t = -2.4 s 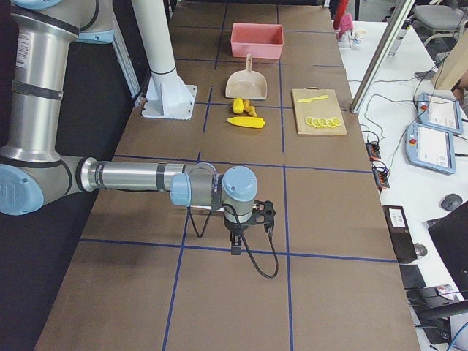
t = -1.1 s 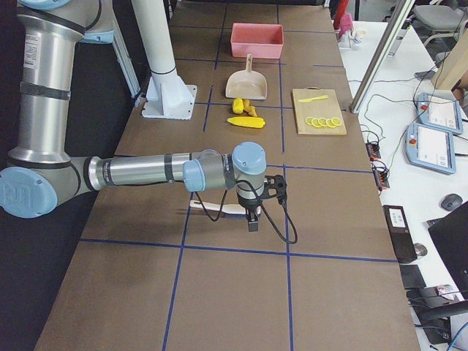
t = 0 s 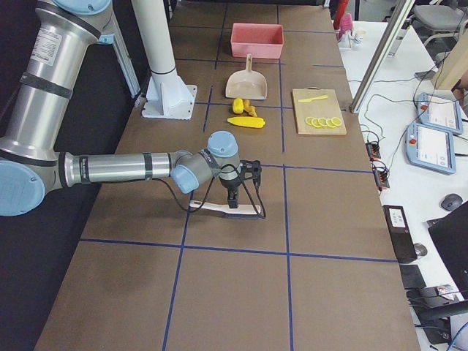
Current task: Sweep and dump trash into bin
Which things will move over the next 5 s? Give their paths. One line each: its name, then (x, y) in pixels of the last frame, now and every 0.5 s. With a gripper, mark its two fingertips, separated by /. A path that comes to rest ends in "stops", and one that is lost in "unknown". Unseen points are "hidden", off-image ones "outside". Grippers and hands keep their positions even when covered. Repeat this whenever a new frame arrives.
beige hand brush with dark bristles: (231, 210) (231, 210) (231, 210) (231, 210) (231, 210) (232, 209) (234, 206) (236, 203) (239, 199) (246, 188) (247, 186)
robot's left gripper: outside/(259, 0) outside/(259, 1) (266, 1)/(264, 8) (264, 3)/(261, 10) (262, 4)/(260, 11) (262, 4)/(260, 11) (262, 4)/(260, 11) (262, 4)/(260, 11) (262, 3)/(260, 10) (267, 2)/(264, 9) (270, 9)/(264, 15)
robot's right gripper: (236, 185)/(236, 206) (230, 187)/(229, 207) (230, 186)/(229, 206) (229, 186)/(229, 206) (225, 193)/(224, 213) (216, 198)/(215, 217) (212, 206)/(211, 216) (213, 208)/(212, 213) (220, 196)/(220, 201) (227, 186)/(227, 191) (228, 185)/(228, 190)

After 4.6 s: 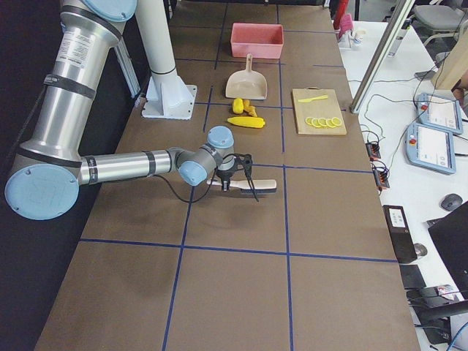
robot's left gripper: (268, 1)/(265, 8) (271, 14)/(263, 19) (263, 35)/(251, 38) (257, 46)/(242, 47) (258, 51)/(243, 51) (257, 60)/(242, 60) (258, 66)/(244, 66) (257, 71)/(242, 71) (255, 75)/(242, 75) (250, 77)/(245, 77) (250, 76)/(246, 76)

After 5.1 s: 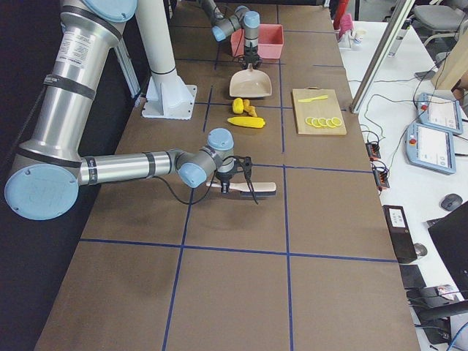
beige hand brush with dark bristles: (246, 188) (247, 188) (247, 186) (246, 185) (245, 179) (242, 166) (238, 153) (236, 140) (235, 126) (233, 118) (232, 113)
yellow corn cob: (246, 122) (246, 122) (246, 122) (246, 122) (246, 122) (246, 122) (246, 122) (247, 122) (247, 119) (247, 116) (246, 112)
robot's right gripper: (227, 187)/(227, 192) (227, 187)/(227, 192) (227, 187)/(227, 192) (227, 186)/(227, 191) (226, 178)/(226, 183) (221, 169)/(221, 173) (219, 155)/(218, 159) (218, 137)/(217, 141) (218, 122)/(217, 126) (217, 116)/(216, 119) (216, 110)/(215, 114)

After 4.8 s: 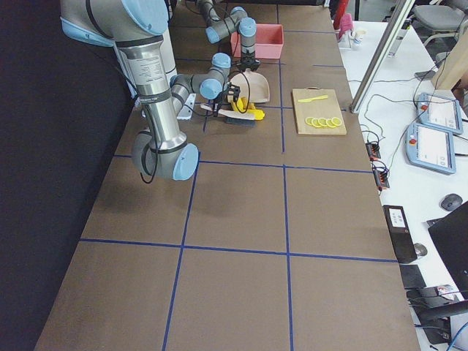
beige hand brush with dark bristles: (233, 115) (232, 111) (232, 108) (232, 104) (232, 102) (231, 100) (231, 99) (231, 97) (232, 96) (233, 98) (235, 103)
yellow corn cob: (246, 114) (246, 110) (246, 107) (246, 103) (245, 100) (245, 96) stops
yellow toy potato: (237, 104) (236, 100) (236, 96) (235, 92) (236, 90) (237, 88) (238, 85) (238, 85) (238, 84) (236, 86) (234, 90)
brown ginger root: (249, 105) (250, 102) (251, 99) (251, 96) (252, 94) (253, 91) stops
robot's right gripper: (216, 113)/(215, 116) (216, 108)/(215, 112) (216, 106)/(215, 110) (216, 103)/(215, 107) (216, 101)/(216, 105) (217, 99)/(216, 103) (216, 97)/(216, 100) (216, 94)/(216, 97) (216, 94)/(216, 98) (217, 99)/(217, 102) (219, 102)/(218, 105)

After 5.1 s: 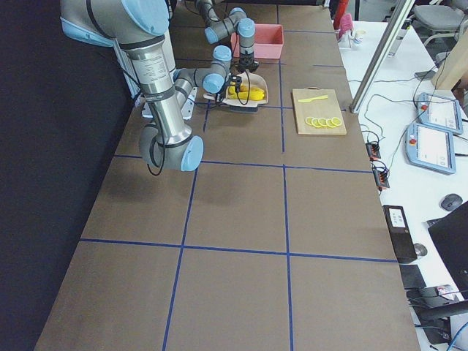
beige hand brush with dark bristles: (235, 103) (237, 107) (240, 110) stops
beige dustpan: (247, 87) (252, 82) (256, 76) (261, 65) (268, 49) (269, 34) (269, 22) (268, 19) (266, 16) (265, 14) (262, 13)
yellow corn cob: (246, 95) (252, 89) (257, 83) (262, 71) (269, 53) (270, 39) (270, 26) (268, 24) (267, 22) (265, 21) (263, 21)
yellow toy potato: (234, 90) (238, 83) (243, 76) (248, 64) (254, 47) (256, 33) (257, 21) (257, 18) (256, 15) stops
brown ginger root: (252, 89) (257, 83) (261, 78) (266, 67) (270, 50) (271, 35) (271, 23) (270, 20) (269, 17) (268, 15) (264, 18)
robot's left gripper: (248, 78)/(243, 78) (249, 76)/(244, 76) (253, 70)/(248, 70) (257, 59)/(253, 59) (263, 45)/(258, 45) (268, 28)/(264, 28) (266, 20)/(262, 20) (263, 14)/(259, 14) (265, 8)/(261, 8) (266, 5)/(262, 5) outside
robot's right gripper: (219, 102)/(218, 106) (223, 107)/(222, 111) (224, 111)/(223, 114) stops

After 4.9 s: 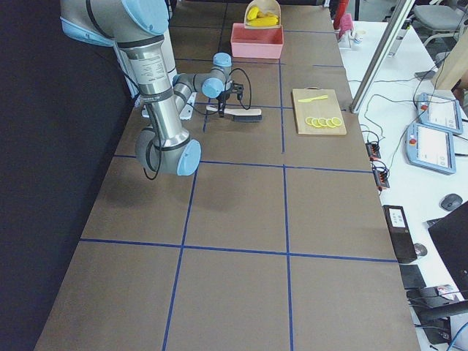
beige dustpan: (263, 13) (261, 12) (260, 12) (261, 14) (262, 23) (263, 33) (258, 48) (251, 67) (245, 84) stops
brown ginger root: (265, 15) (260, 31) (256, 42) (256, 42) hidden hidden hidden hidden (256, 42) (256, 42) hidden
robot's left gripper: (265, 1)/(260, 1) outside outside (263, 1)/(258, 1) (266, 7)/(261, 7) (266, 21)/(261, 22) (253, 46)/(248, 46) (243, 65)/(238, 65) (244, 76)/(239, 76) (244, 77)/(239, 77) (247, 78)/(239, 79)

